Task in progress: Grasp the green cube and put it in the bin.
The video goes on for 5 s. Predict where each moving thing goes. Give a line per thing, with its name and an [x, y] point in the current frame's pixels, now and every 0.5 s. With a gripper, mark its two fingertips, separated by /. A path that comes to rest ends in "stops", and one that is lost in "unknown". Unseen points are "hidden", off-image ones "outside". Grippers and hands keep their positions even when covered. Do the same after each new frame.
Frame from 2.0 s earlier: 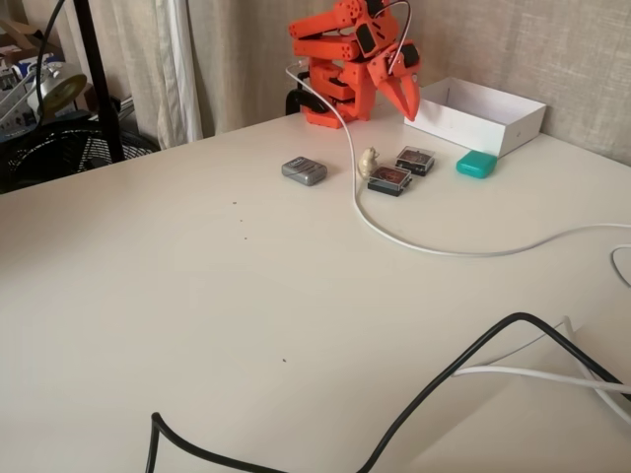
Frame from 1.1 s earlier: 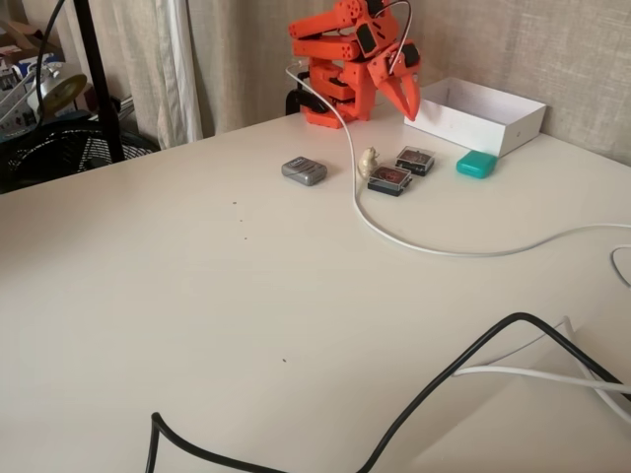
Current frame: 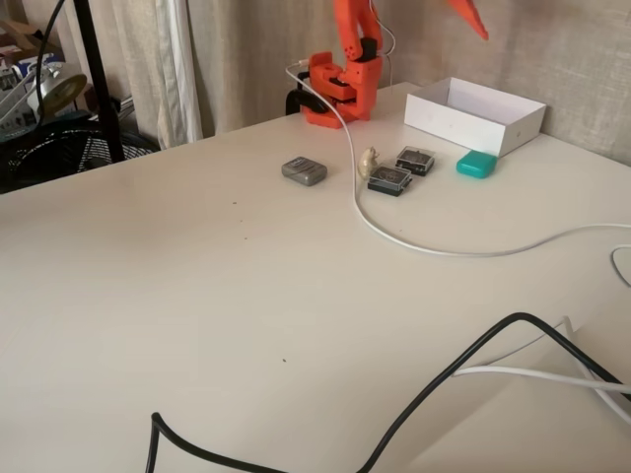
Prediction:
orange robot gripper: [453, 59]/[487, 38] [477, 88]/[554, 66] [462, 114]/[531, 111] [448, 140]/[509, 156] [454, 157]/[514, 175] [457, 159]/[511, 176] [455, 156]/[499, 173] [452, 158]/[490, 176] [454, 158]/[483, 173] [455, 158]/[483, 173] [459, 160]/[488, 174]

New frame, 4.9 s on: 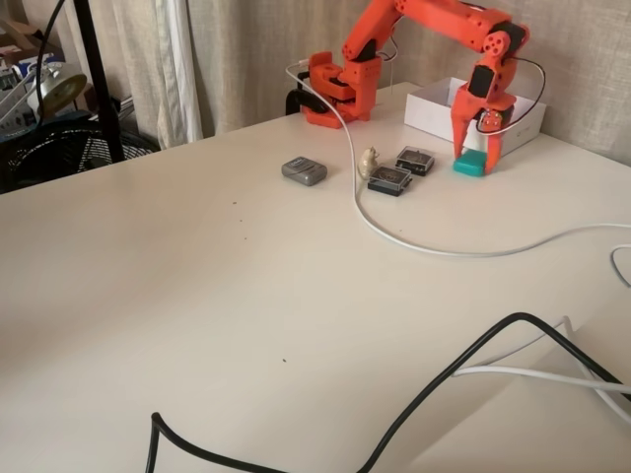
green rounded case: [472, 163] [495, 170] [548, 188] [576, 198] stops
orange robot gripper: [457, 160]/[486, 173] [474, 158]/[501, 169] [500, 142]/[513, 145] [517, 145]/[543, 135] [510, 171]/[572, 151] [492, 169]/[530, 159] [477, 168]/[495, 167] [507, 186]/[560, 167] [521, 197]/[600, 169] [495, 186]/[532, 178] [490, 151]/[501, 149]

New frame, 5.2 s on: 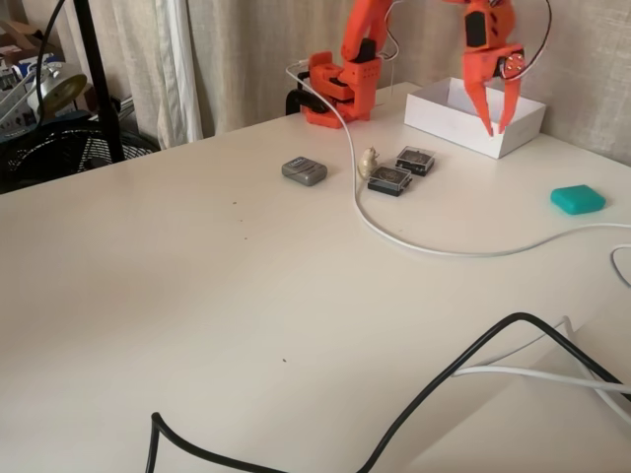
orange robot gripper: [492, 136]/[500, 133] [476, 147]/[496, 146] [460, 148]/[472, 147] [447, 131]/[450, 130] [434, 110]/[437, 109] [422, 108]/[425, 107] [411, 118]/[414, 117] stops

